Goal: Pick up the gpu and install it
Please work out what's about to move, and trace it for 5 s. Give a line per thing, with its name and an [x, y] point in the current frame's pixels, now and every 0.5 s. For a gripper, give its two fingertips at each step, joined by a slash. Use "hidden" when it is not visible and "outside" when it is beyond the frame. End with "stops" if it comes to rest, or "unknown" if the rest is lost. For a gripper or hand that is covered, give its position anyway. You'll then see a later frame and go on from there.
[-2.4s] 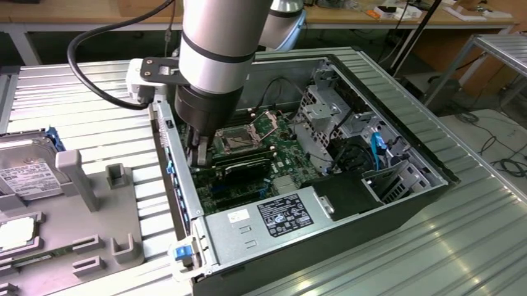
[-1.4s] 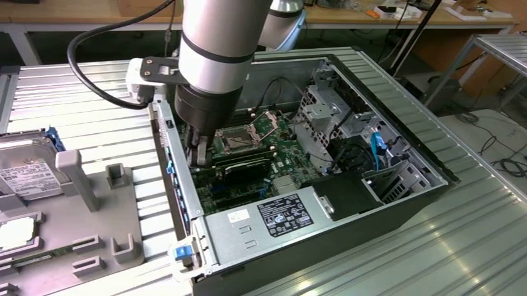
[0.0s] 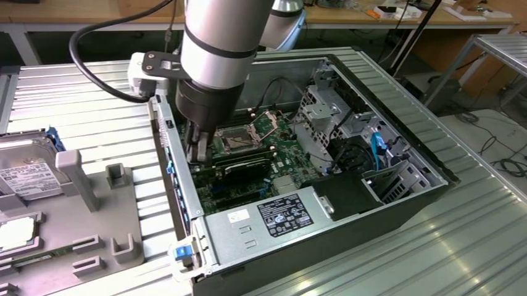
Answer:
gripper: [192, 160]/[192, 160] [191, 157]/[191, 157] [191, 157]/[191, 157] [189, 158]/[189, 158] [190, 159]/[190, 159] [190, 160]/[190, 160] [191, 160]/[191, 160] [200, 157]/[200, 157] [208, 156]/[208, 156] [217, 155]/[217, 155] [227, 154]/[227, 155]

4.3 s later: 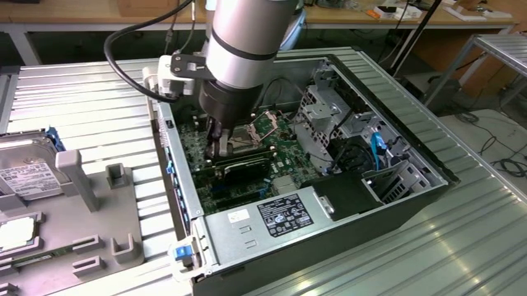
gripper: [212, 155]/[212, 156] [222, 154]/[222, 155] [232, 154]/[232, 155] [234, 155]/[234, 156] [235, 156]/[235, 156] [235, 160]/[235, 160] [235, 162]/[235, 162] stops

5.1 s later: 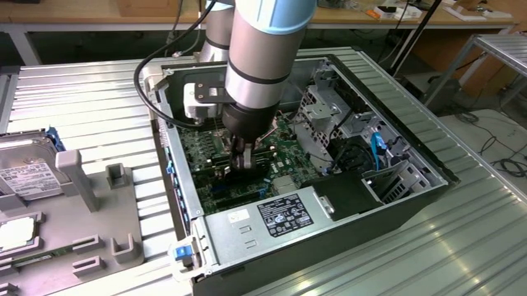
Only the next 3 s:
gripper: [236, 165]/[236, 166] [236, 166]/[236, 167] [236, 168]/[237, 168] [236, 165]/[236, 166] [237, 160]/[237, 160] [237, 151]/[237, 151] [237, 150]/[237, 151]

